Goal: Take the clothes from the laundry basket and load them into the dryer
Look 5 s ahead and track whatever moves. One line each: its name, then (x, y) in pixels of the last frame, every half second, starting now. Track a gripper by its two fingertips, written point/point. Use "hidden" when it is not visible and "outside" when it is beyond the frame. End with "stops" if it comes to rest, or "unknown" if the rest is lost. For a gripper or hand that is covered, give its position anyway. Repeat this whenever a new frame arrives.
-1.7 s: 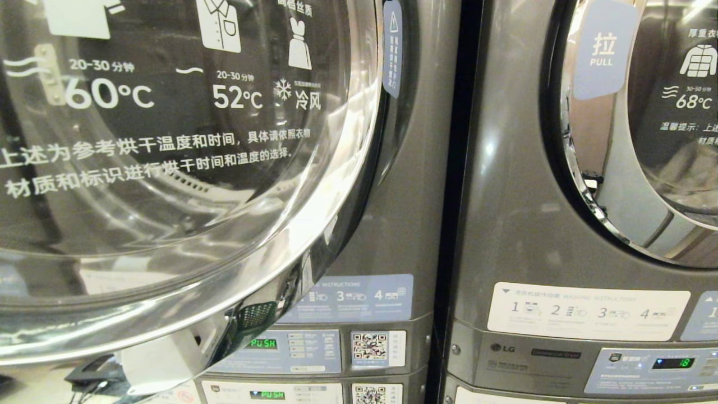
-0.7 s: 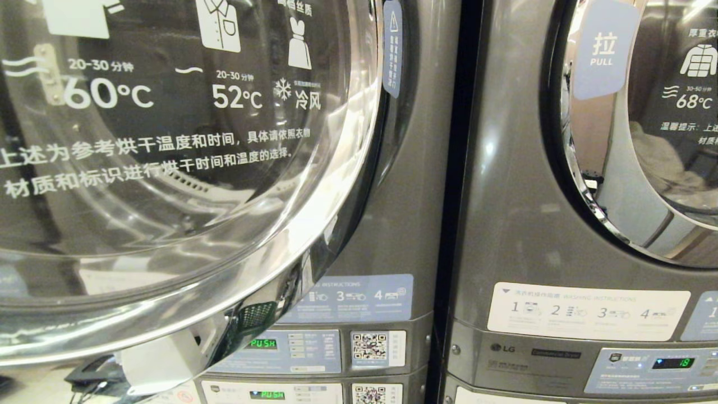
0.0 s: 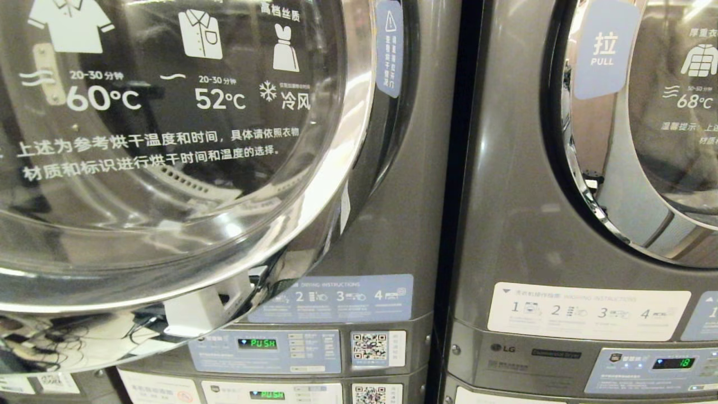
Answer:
round glass dryer door with chrome rim: (126, 90) (134, 87) (142, 83) (148, 81) (149, 81) (156, 79) (172, 76) (192, 72) (205, 70) (211, 70) (212, 70)
robot's left gripper: outside outside outside outside outside outside outside (6, 79)/(9, 79) (53, 80)/(56, 80) (67, 70)/(69, 70) (79, 84)/(81, 84)

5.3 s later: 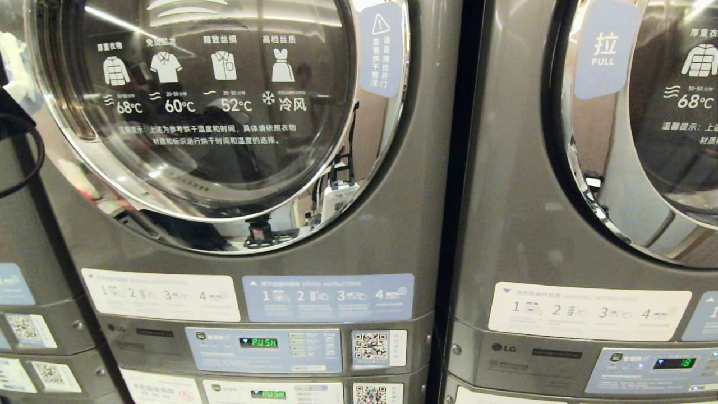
robot's left gripper: (78, 88)/(80, 88) (80, 90)/(83, 90) (96, 101)/(98, 101) (106, 106)/(108, 106) (31, 71)/(34, 71) outside outside outside outside stops

